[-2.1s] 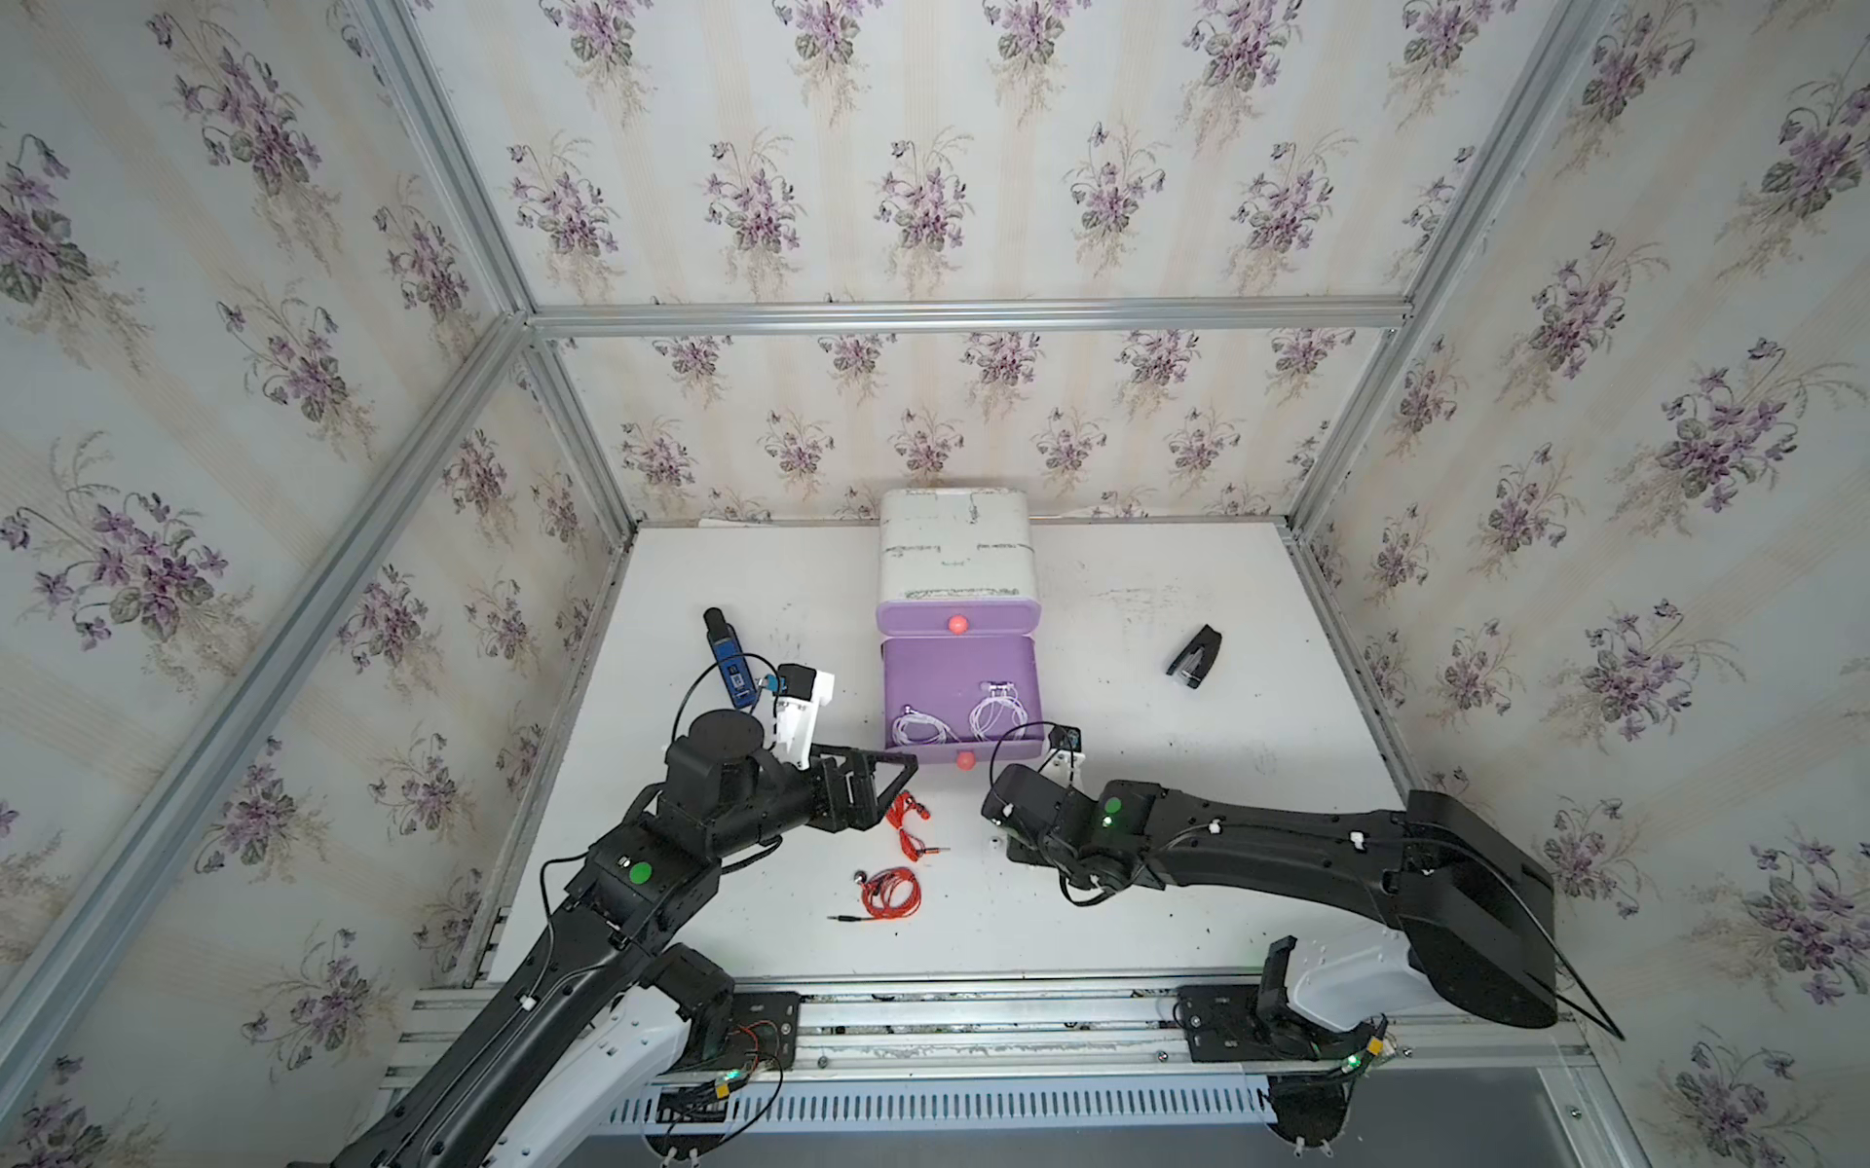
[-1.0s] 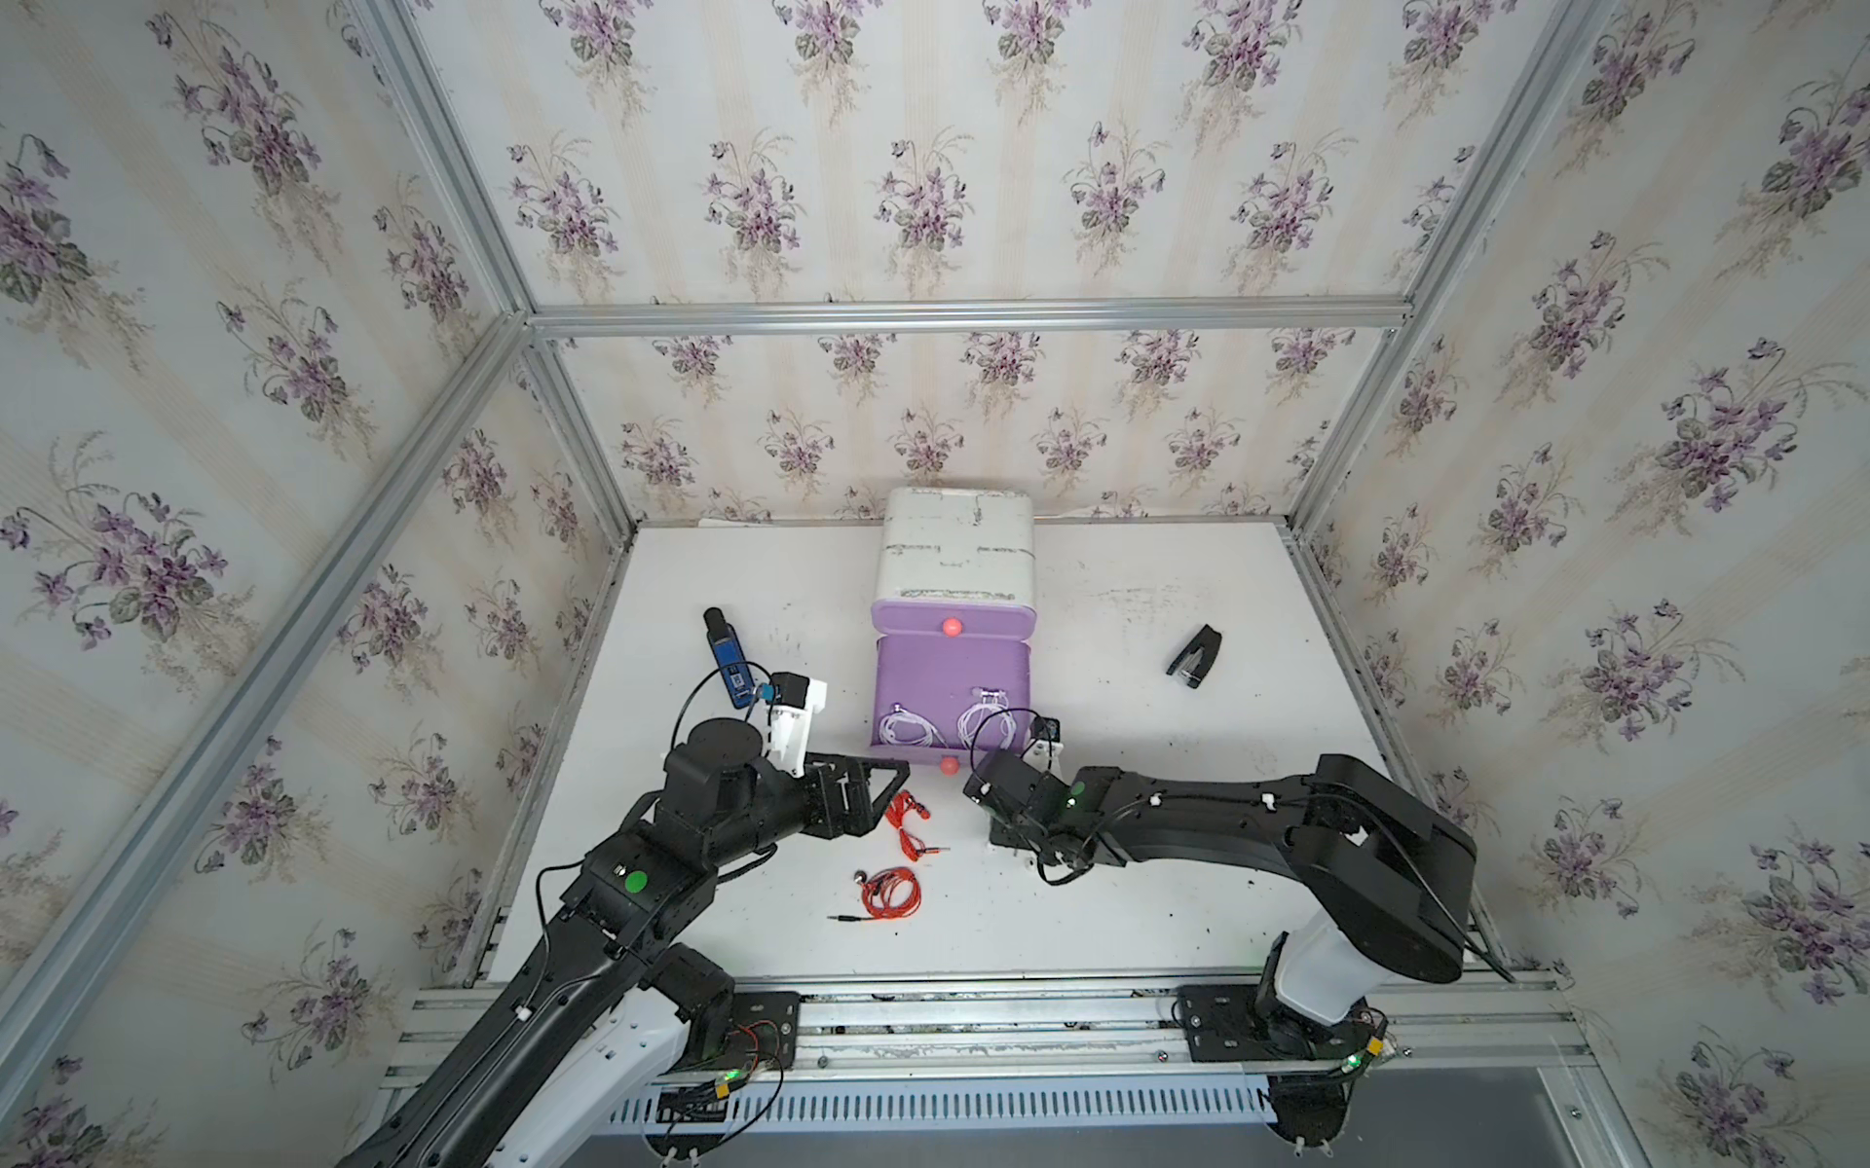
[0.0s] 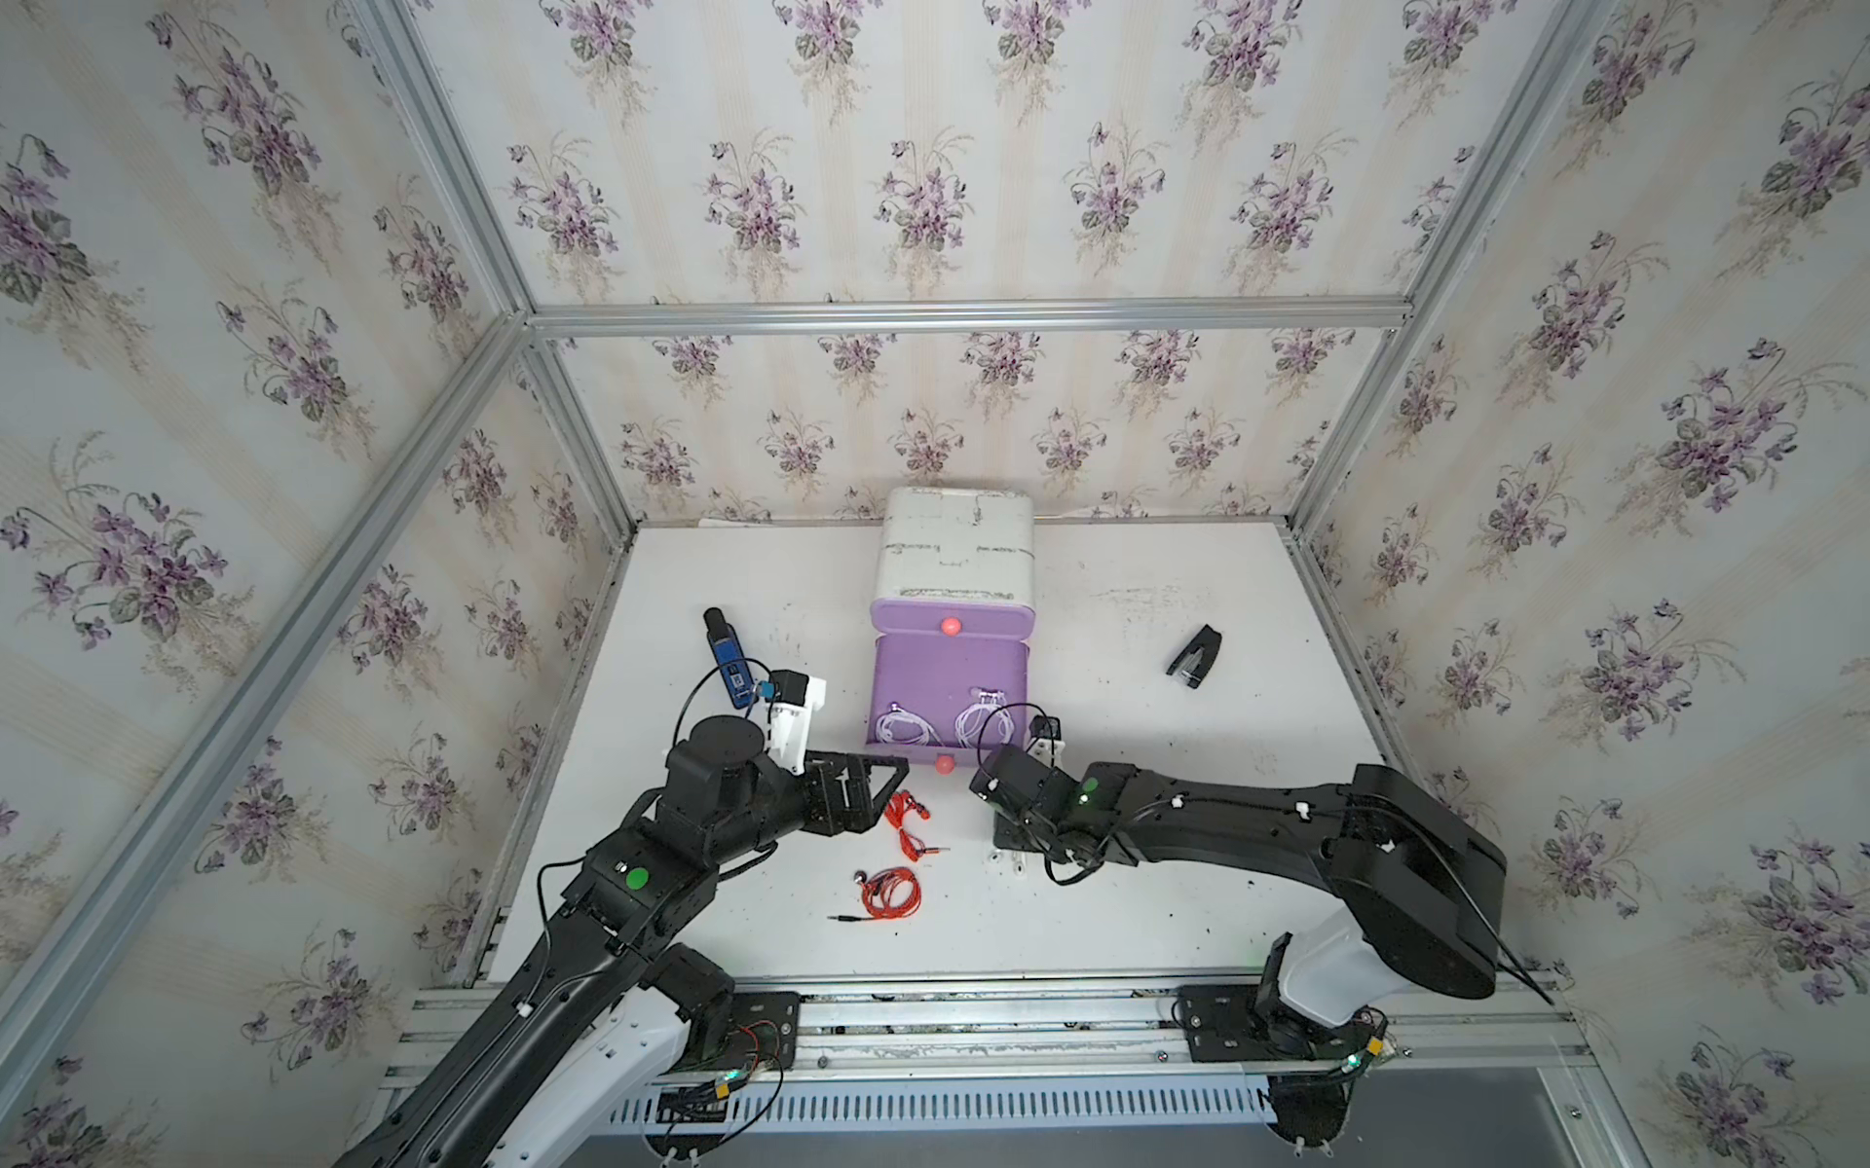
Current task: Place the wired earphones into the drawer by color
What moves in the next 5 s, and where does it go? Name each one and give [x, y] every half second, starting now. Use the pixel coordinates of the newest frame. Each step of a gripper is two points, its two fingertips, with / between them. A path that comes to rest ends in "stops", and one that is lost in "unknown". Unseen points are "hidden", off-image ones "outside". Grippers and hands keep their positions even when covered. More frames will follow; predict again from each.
white wired earphones: hidden hidden [1005, 794] [995, 804] [988, 806] [985, 806] [980, 808] [977, 811] [964, 791] [961, 710] [950, 704]
robot's left gripper: [849, 760]/[906, 765] [852, 760]/[909, 765] [909, 782]/[955, 787] [955, 769]/[990, 786] [951, 763]/[993, 775] [969, 763]/[1005, 769] [984, 769]/[991, 769] [984, 769]/[985, 769] [970, 747]/[971, 747] [962, 670]/[964, 670] [950, 665]/[951, 665]
robot's right gripper: [1019, 817]/[1021, 817] [1027, 811]/[1029, 811] [1015, 795]/[1017, 795] [986, 791]/[988, 791] [981, 797]/[982, 796] [979, 799]/[980, 798] [984, 802]/[985, 801] [972, 799]/[992, 795] [983, 777]/[1019, 771] [1016, 761]/[1053, 759] [1024, 760]/[1061, 759]

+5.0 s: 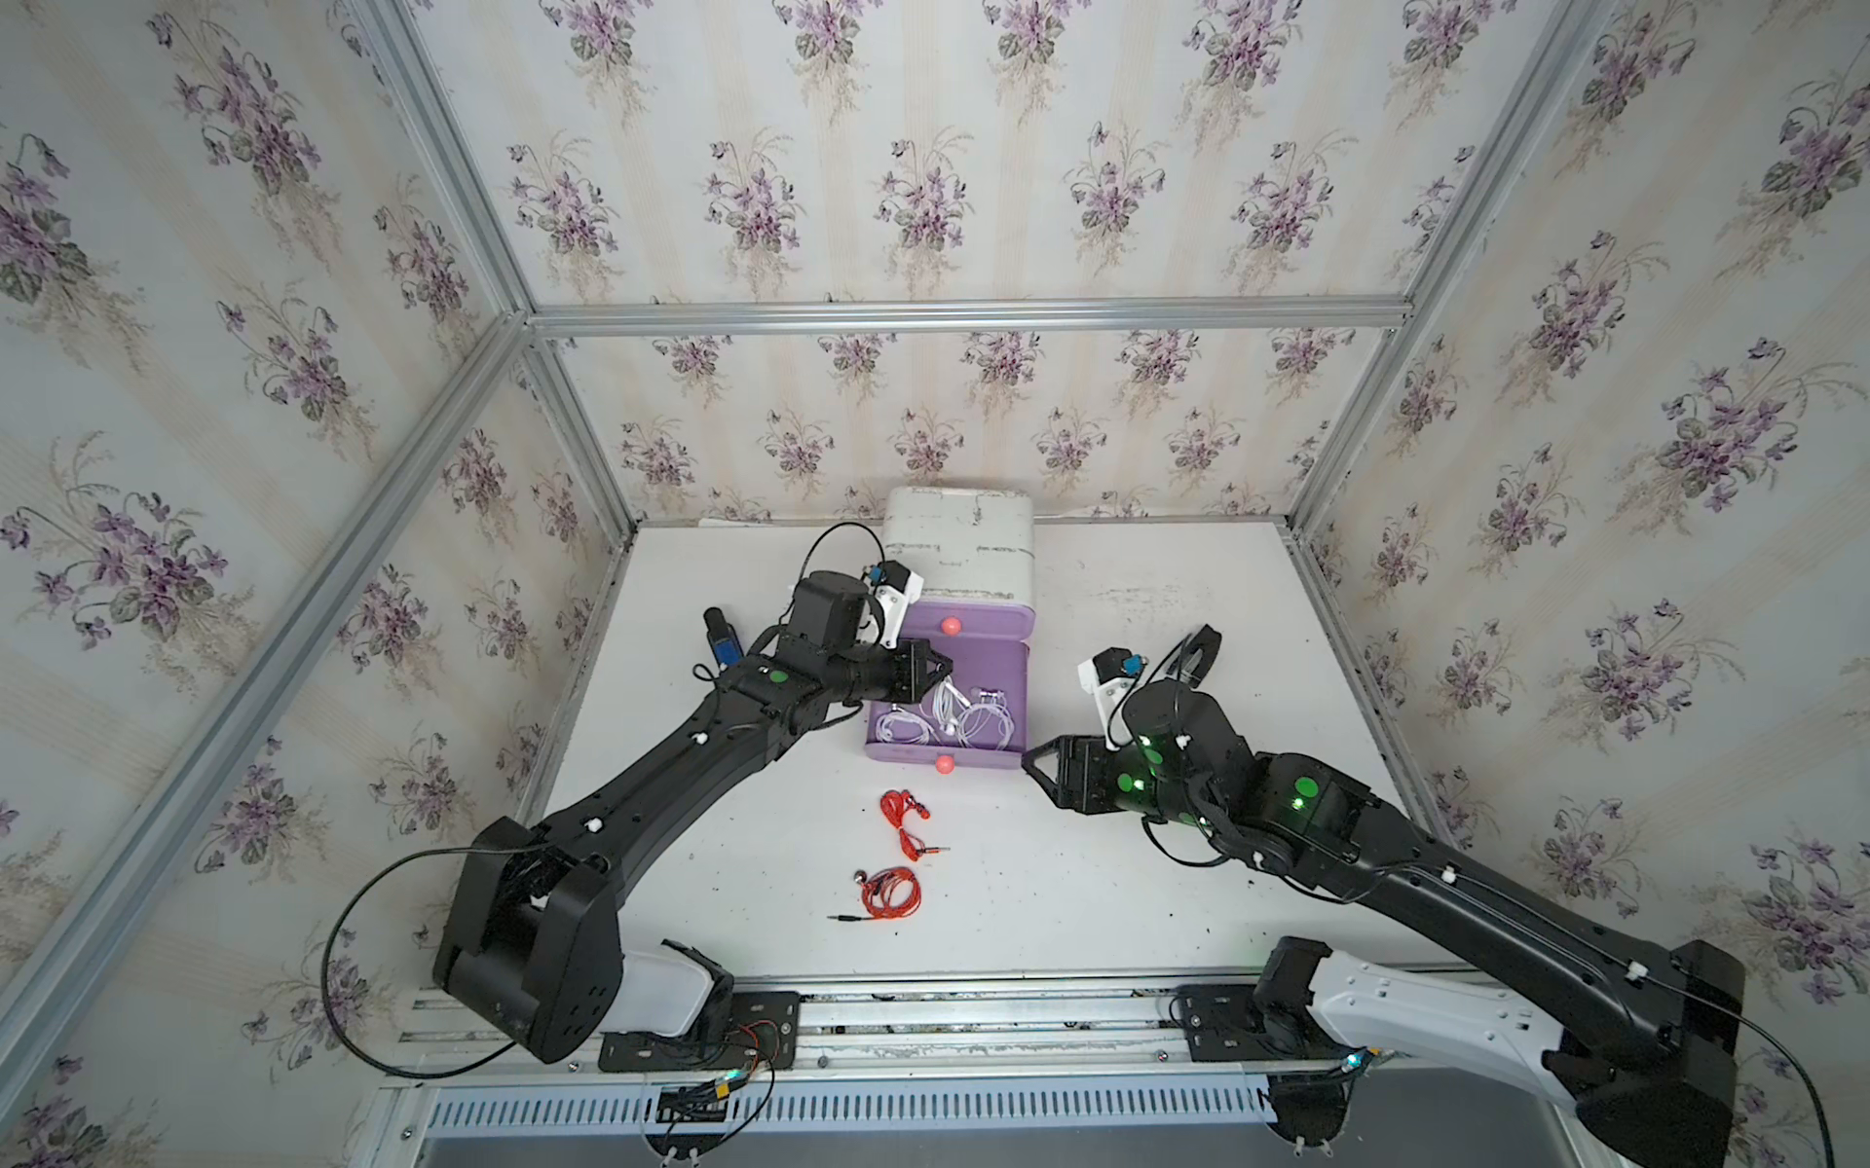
white wired earphones: [950, 704] [944, 704] [944, 703] [944, 701] [944, 701] [944, 701] [944, 693] [946, 663] hidden hidden hidden
purple drawer with pink knob: [950, 704] [950, 704] [950, 704] [950, 704] [950, 704] [950, 704] [950, 697] [952, 670] [951, 642] [948, 629] [946, 626]
robot's left gripper: [950, 665]/[951, 665] [942, 670]/[948, 670] [926, 668]/[956, 670] [891, 638]/[944, 647] [879, 823]/[913, 820] [906, 816]/[918, 813] [921, 760]/[935, 756] [916, 721]/[932, 716] [915, 674]/[933, 667] [901, 670]/[933, 656] [889, 711]/[935, 690]
robot's right gripper: [1024, 760]/[1061, 759] [1018, 758]/[1055, 757] [1018, 751]/[1054, 749] [1043, 680]/[1080, 685] [1008, 549]/[1049, 559] [990, 551]/[1028, 560] stops

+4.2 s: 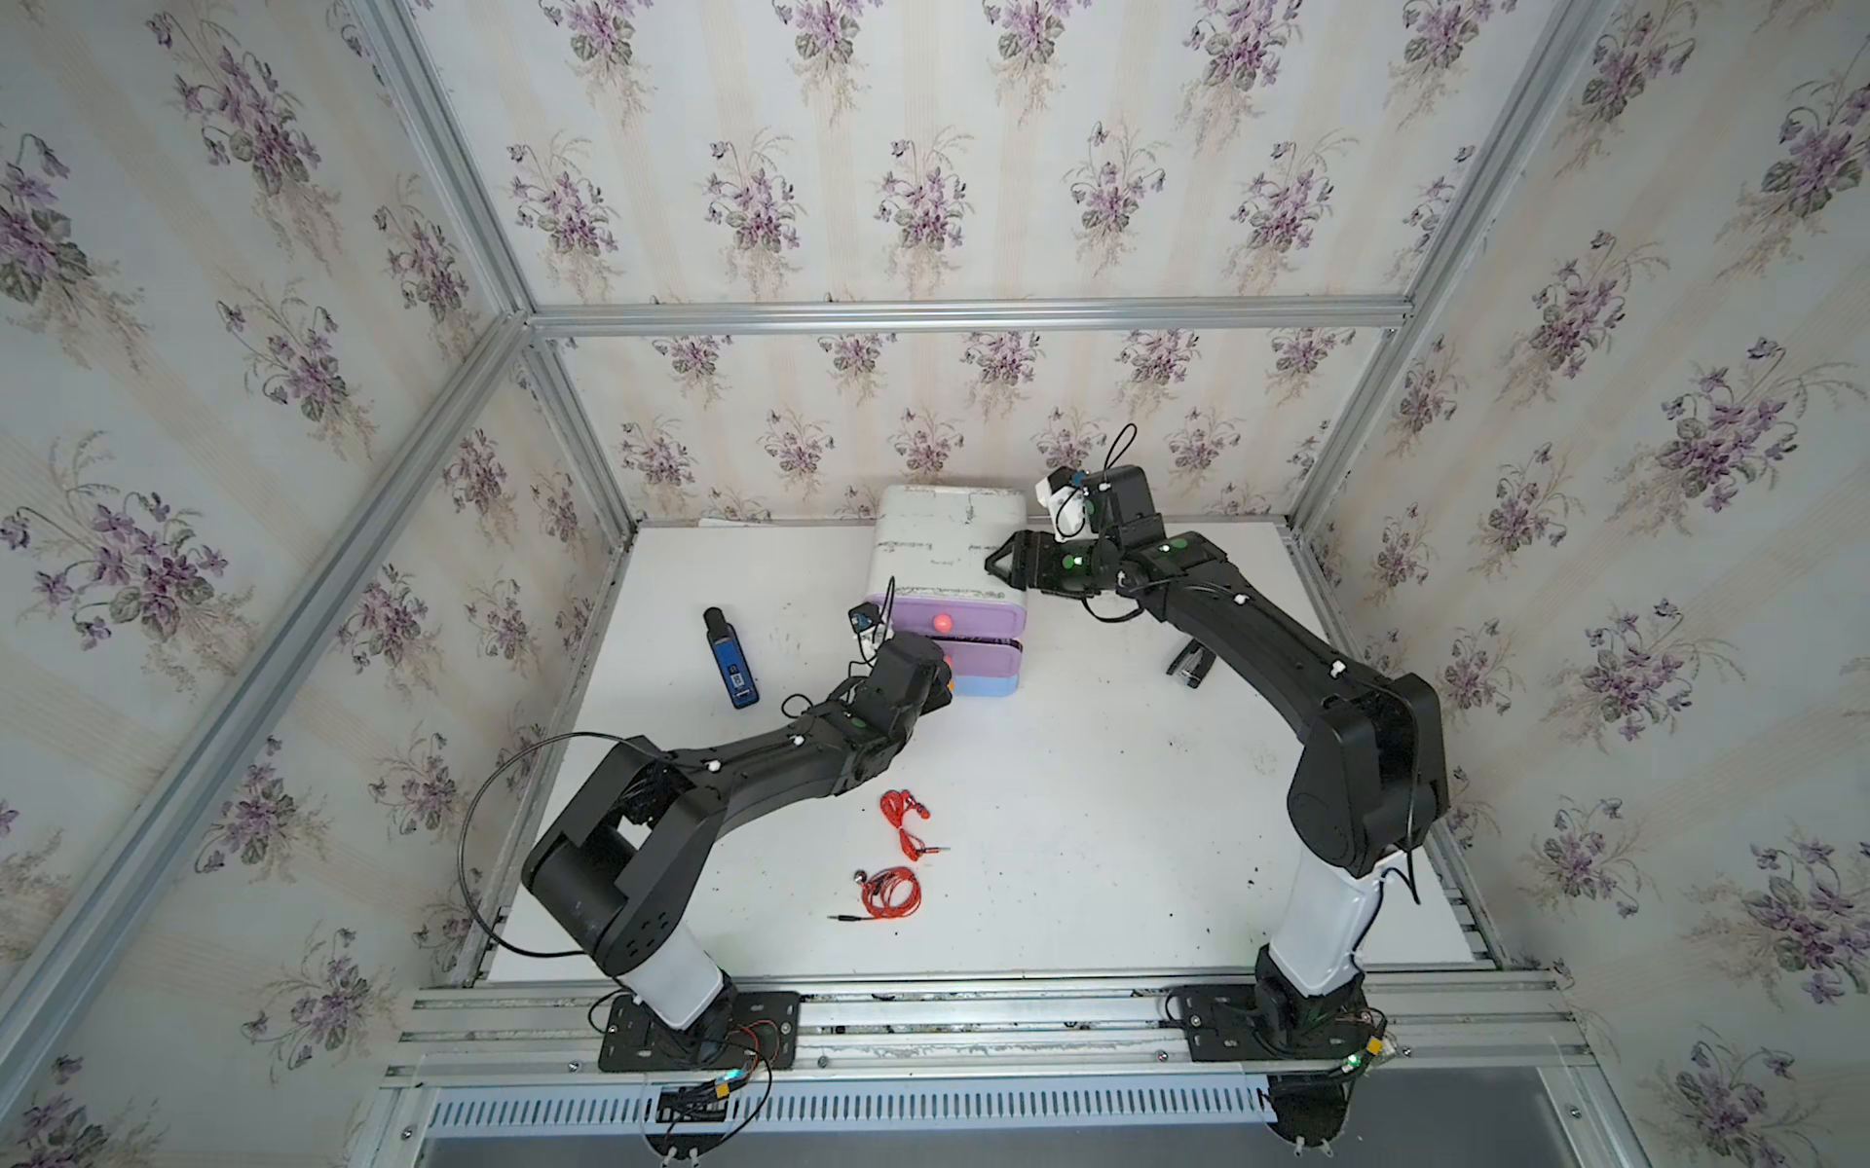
robot's left gripper: [911, 670]/[928, 662] [899, 679]/[938, 661] [903, 737]/[945, 720] [920, 719]/[951, 705] [925, 708]/[952, 695] [927, 699]/[949, 688] [931, 691]/[947, 683] [934, 690]/[944, 685] [923, 706]/[940, 697] [927, 694]/[950, 682] [932, 685]/[948, 676]

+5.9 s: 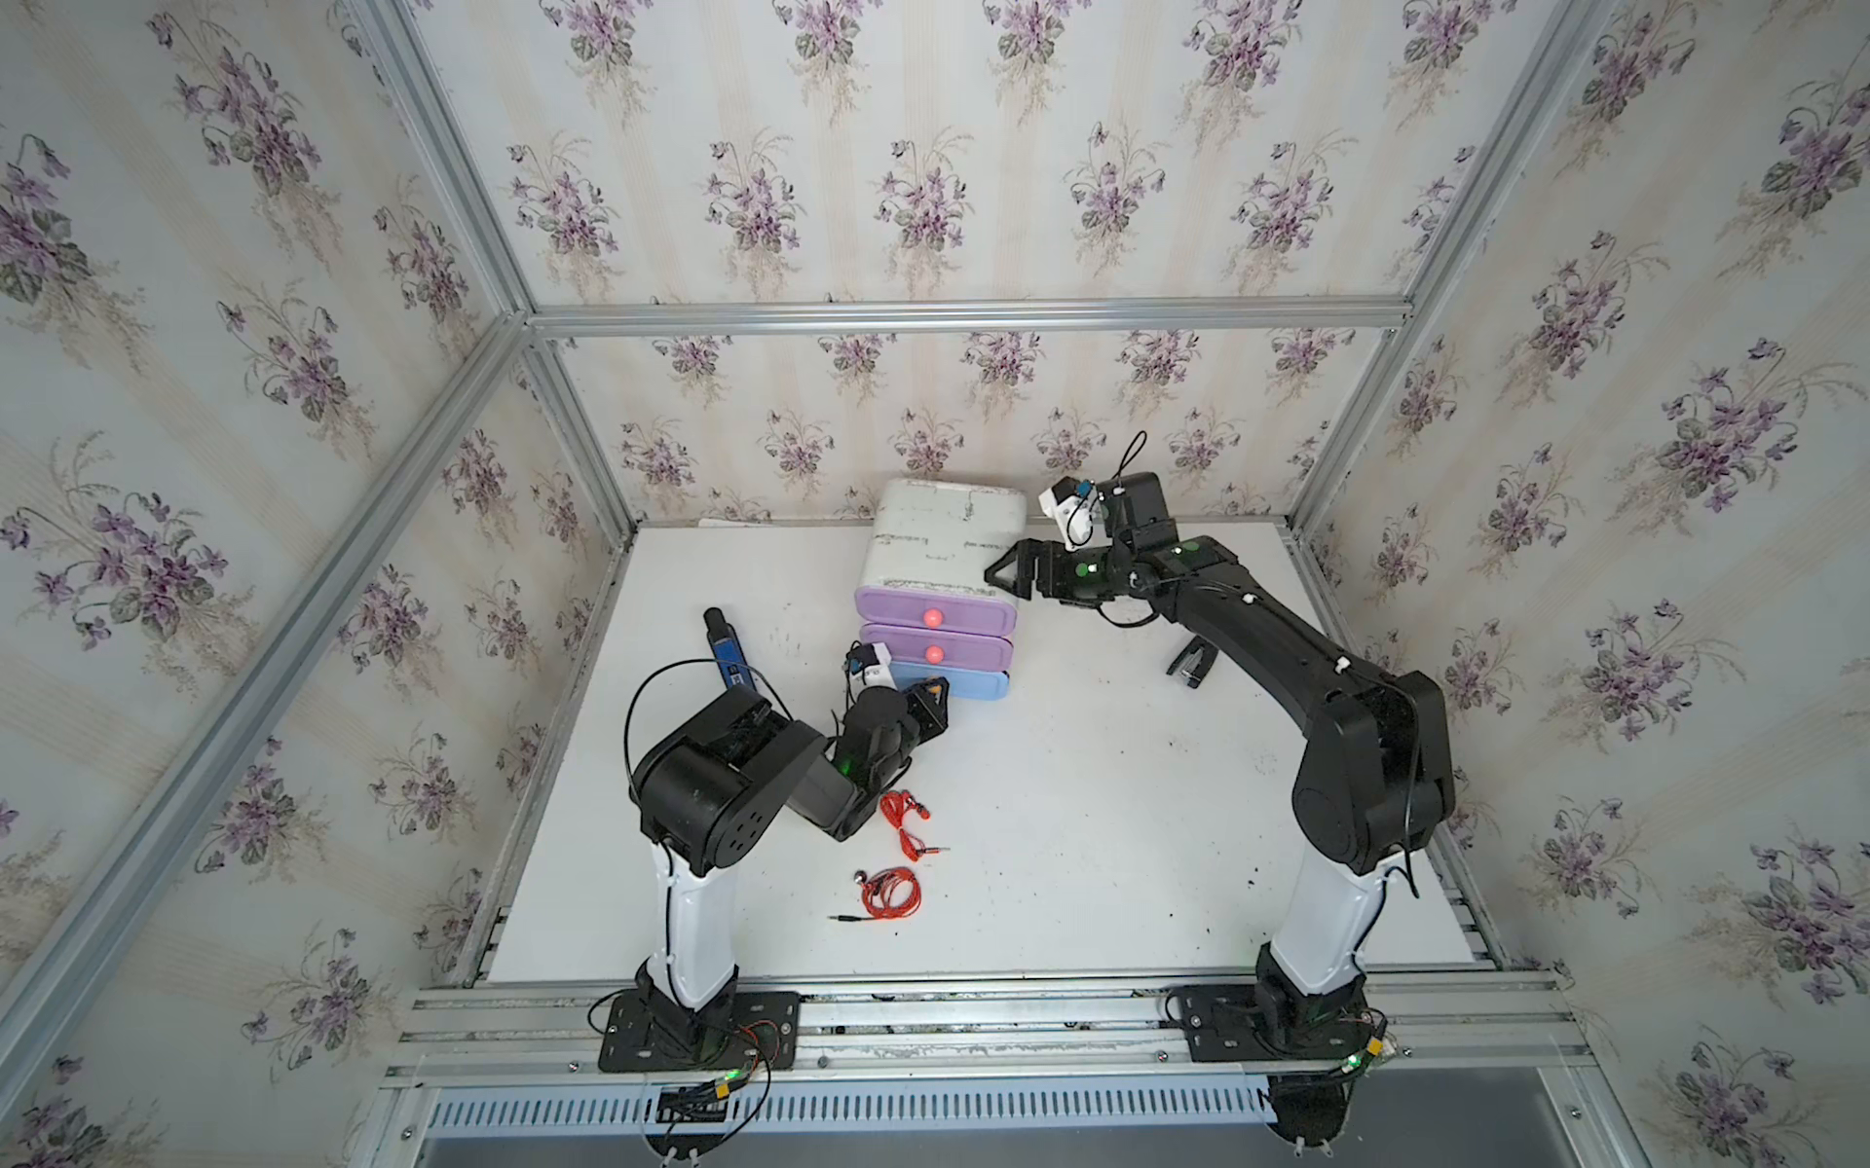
blue drawer with orange knob: [941, 657] [941, 660] [941, 654] [941, 653] [941, 657] [944, 675] [950, 692] [952, 709] stops
robot's left gripper: [934, 688]/[944, 682] [935, 695]/[945, 689] [935, 685]/[946, 679] [936, 686]/[947, 680] [936, 690]/[947, 685] [940, 715]/[950, 709] [951, 744]/[961, 740] [950, 766]/[962, 763] stops
robot's right gripper: [988, 576]/[1036, 585] [1000, 570]/[1045, 576] [1001, 677]/[1010, 676] [993, 668]/[1002, 670] [992, 650]/[1001, 652] [986, 643]/[1005, 649] [988, 624]/[1024, 629] [1001, 564]/[1048, 577] stops

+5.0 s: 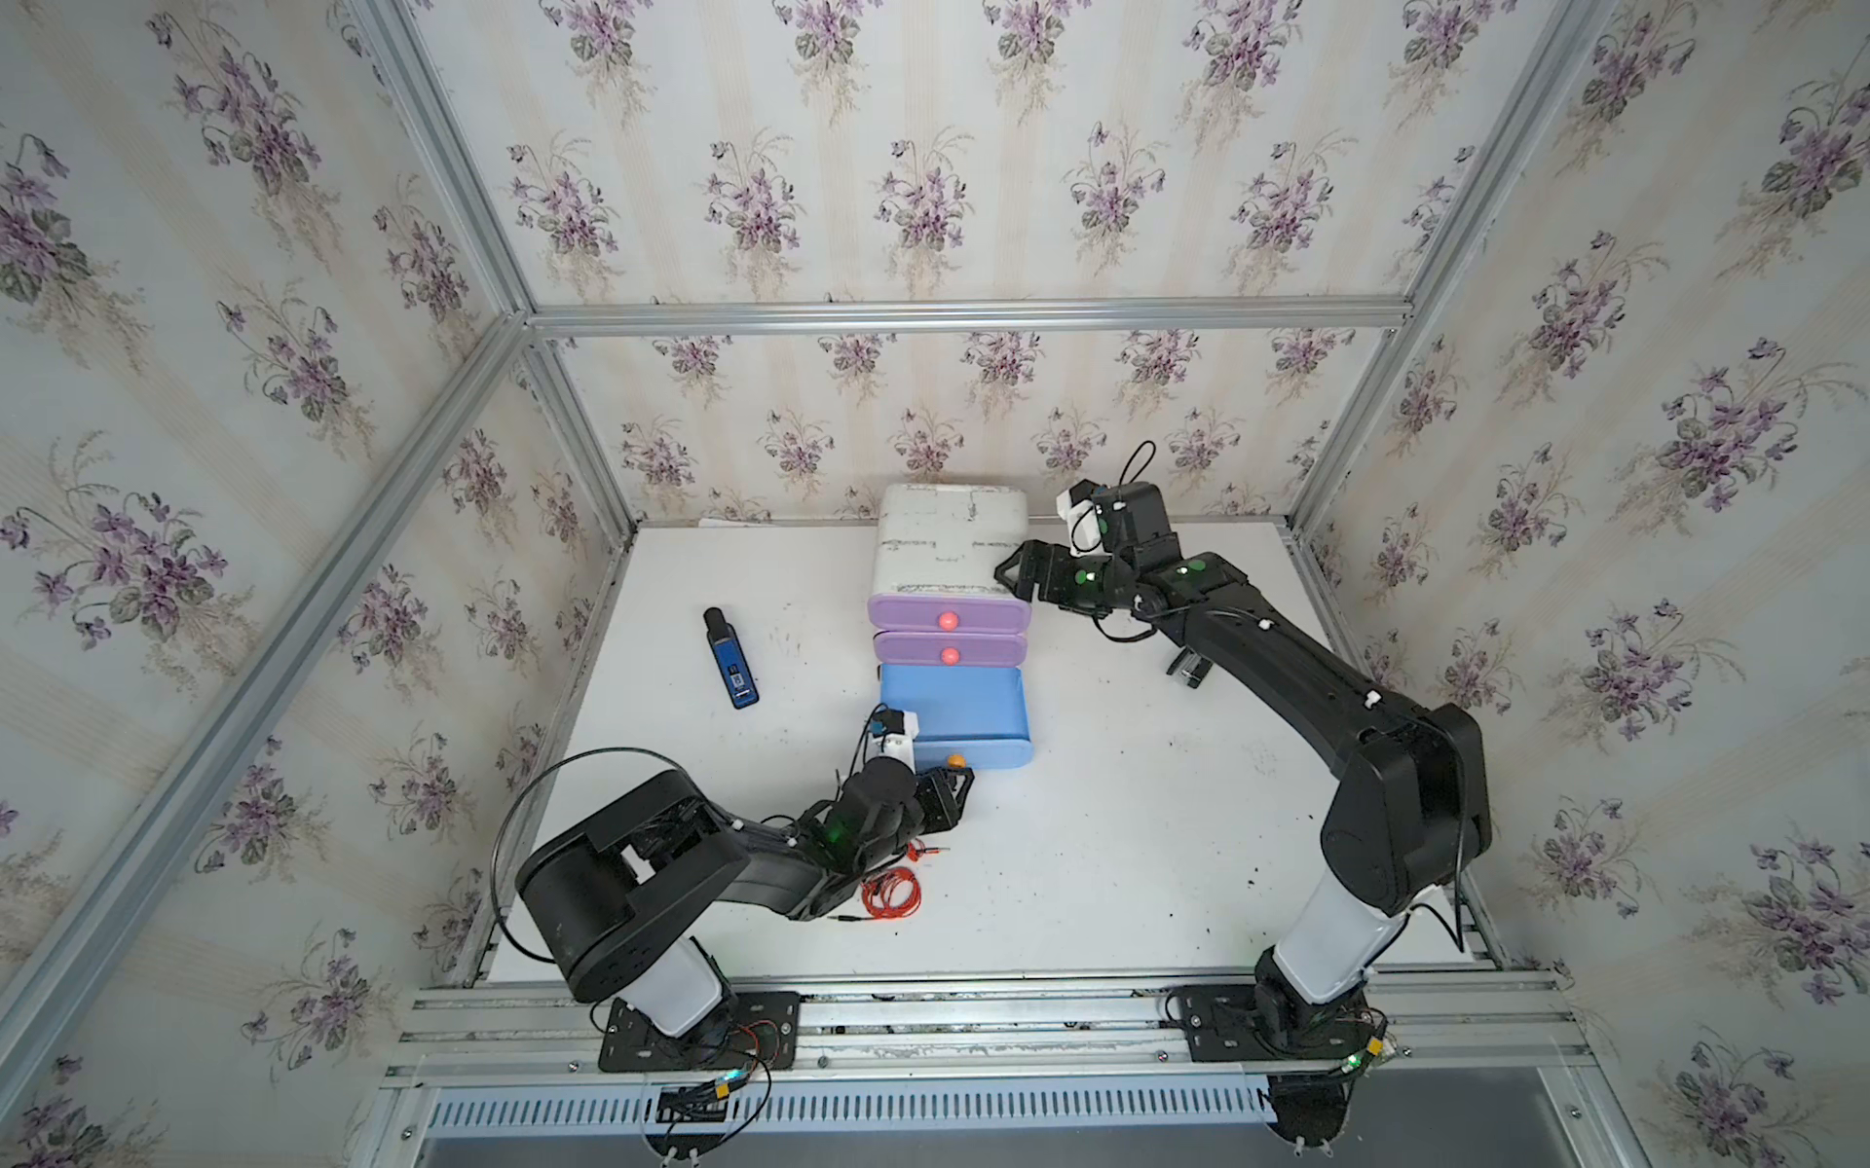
robot's left gripper: [955, 777]/[971, 774] [931, 760]/[975, 752] [870, 753]/[931, 754] [858, 850]/[930, 864] [883, 841]/[935, 838] [887, 841]/[928, 839] [894, 844]/[913, 844] [887, 855]/[901, 855] [878, 847]/[909, 847] [893, 833]/[912, 834] [898, 839]/[903, 839]
robot's right gripper: [996, 573]/[1045, 587] [995, 576]/[1045, 590] [996, 569]/[1050, 585] [1032, 572]/[1089, 587] [1045, 638]/[1101, 651] stops

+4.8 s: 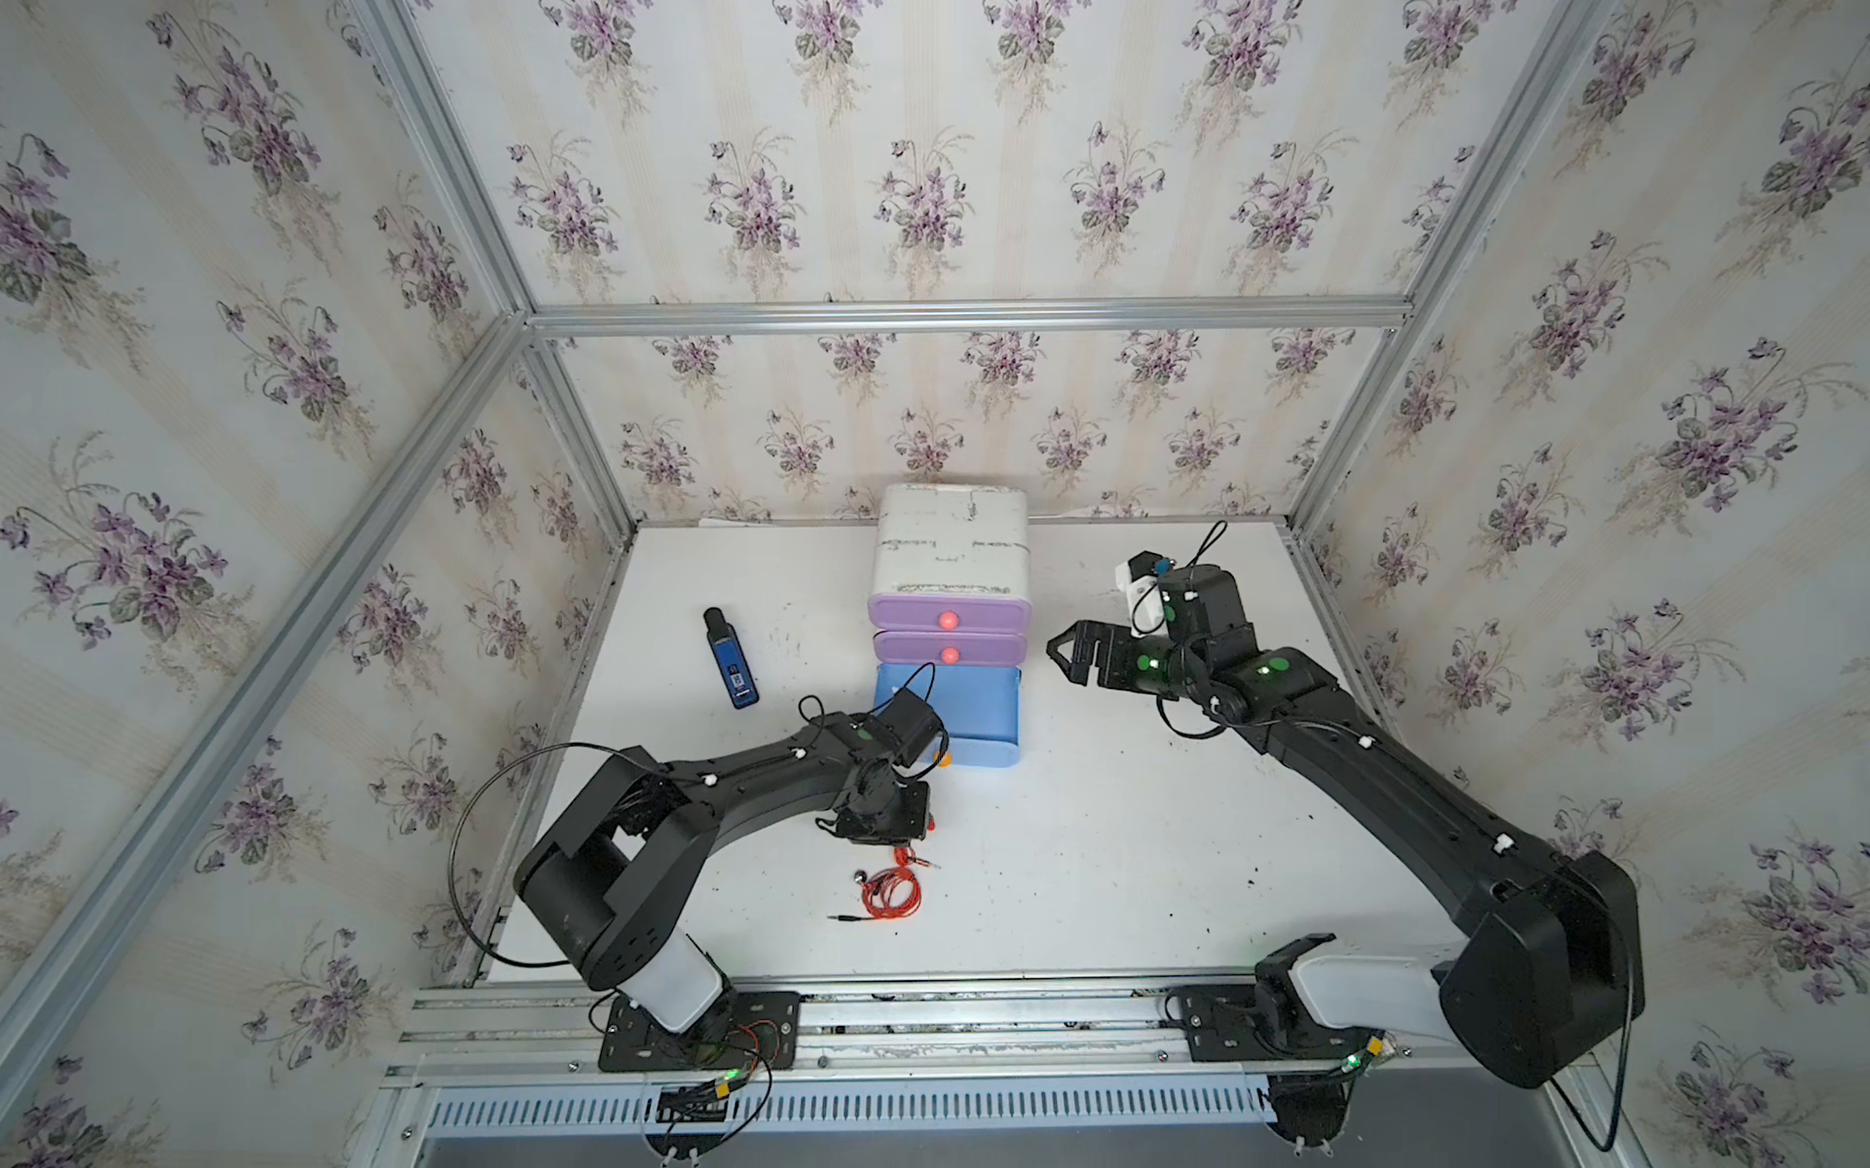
red wired earphones: [912, 835] [915, 810] [922, 762] [927, 717] [930, 721] [920, 718] stops
robot's left gripper: [896, 837]/[908, 838] [900, 823]/[904, 823] [912, 754]/[916, 754] [915, 708]/[919, 708] [922, 707]/[925, 706] [914, 715]/[918, 714] [901, 721]/[928, 713] [889, 711]/[935, 700] [843, 823]/[903, 837] [796, 771]/[867, 775] [769, 751]/[843, 751]
robot's right gripper: [1050, 647]/[1109, 656] [1050, 643]/[1109, 652] [1050, 639]/[1110, 648] [1051, 641]/[1110, 650] [1052, 646]/[1113, 654] [1053, 649]/[1113, 658] [1054, 651]/[1114, 659] [1055, 649]/[1116, 657] [1032, 666]/[1090, 671] [925, 862]/[990, 847] [883, 894]/[936, 876]

